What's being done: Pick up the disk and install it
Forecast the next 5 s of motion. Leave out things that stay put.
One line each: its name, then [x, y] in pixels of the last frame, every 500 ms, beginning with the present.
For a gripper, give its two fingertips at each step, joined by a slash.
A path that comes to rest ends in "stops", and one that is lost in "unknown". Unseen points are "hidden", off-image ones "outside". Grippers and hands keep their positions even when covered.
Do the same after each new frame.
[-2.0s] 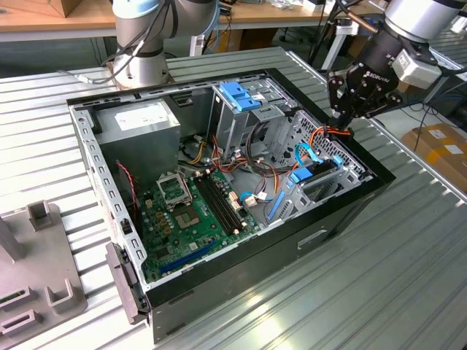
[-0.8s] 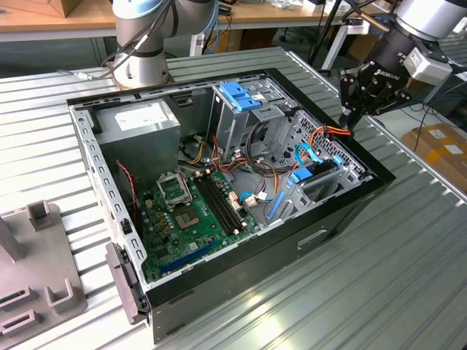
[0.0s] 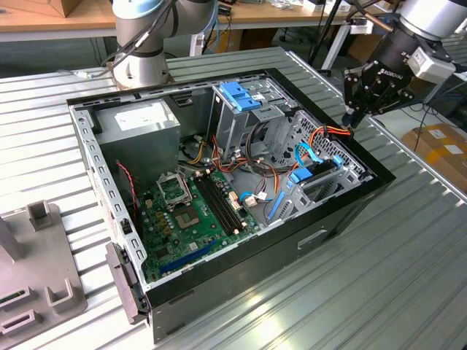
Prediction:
gripper: [346, 121]/[353, 122] [349, 120]/[355, 122] [352, 123]/[359, 125] [353, 124]/[360, 126] [350, 125]/[357, 127] [350, 125]/[357, 127] [351, 127]/[358, 129] [351, 129]/[358, 131] [351, 128]/[358, 130] [349, 131]/[356, 133] [348, 133]/[355, 134]

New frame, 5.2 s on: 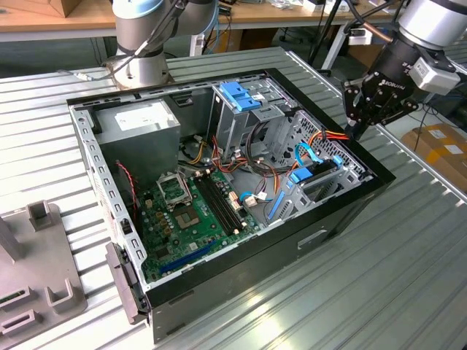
gripper: [348, 133]/[355, 134] [348, 132]/[354, 133] [348, 132]/[355, 134] [348, 133]/[355, 134] [348, 133]/[355, 134] [348, 133]/[355, 134] [350, 133]/[353, 134] [350, 133]/[353, 134] [351, 131]/[354, 132] [348, 132]/[351, 133] [342, 134]/[345, 135]

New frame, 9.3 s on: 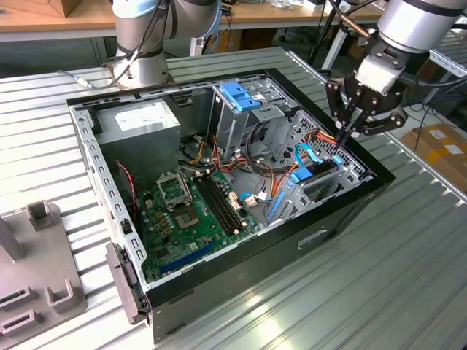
black SATA power plug with coloured wires: [336, 144] [336, 144] [336, 144] [336, 144] [336, 144] [332, 145] [328, 146] [325, 145] [325, 144] [326, 147] [326, 149]
gripper: [340, 139]/[343, 140] [341, 139]/[343, 141] [341, 139]/[344, 142] [341, 139]/[344, 142] [340, 139]/[343, 142] [336, 140]/[339, 143] [332, 141]/[334, 143] [330, 140]/[333, 142] [329, 139]/[332, 141] [331, 142]/[334, 145] [331, 144]/[333, 146]

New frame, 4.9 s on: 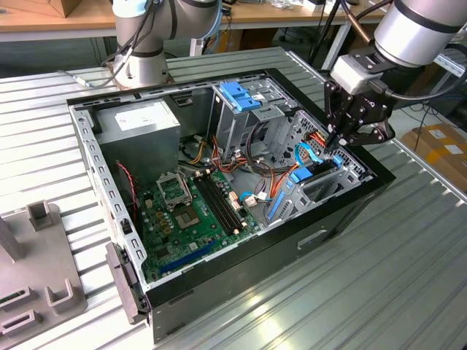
gripper: [331, 144]/[333, 146] [331, 144]/[333, 146] [332, 145]/[335, 148] [332, 146]/[334, 149] [331, 146]/[334, 149] [330, 149]/[332, 152] [329, 152]/[331, 154] [328, 153]/[330, 156] stops

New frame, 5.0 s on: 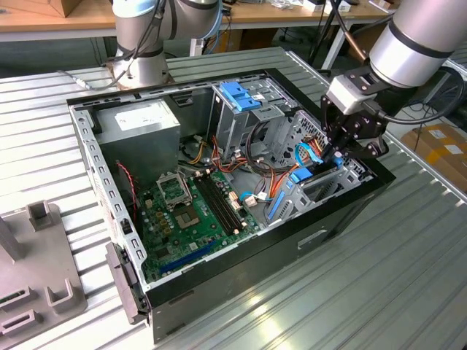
gripper: [327, 155]/[329, 158] [327, 156]/[329, 159] [326, 158]/[328, 160] [326, 158]/[328, 161] [326, 158]/[328, 161] [321, 151]/[334, 167] [321, 148]/[337, 167] [325, 140]/[342, 160] [327, 137]/[344, 156] stops

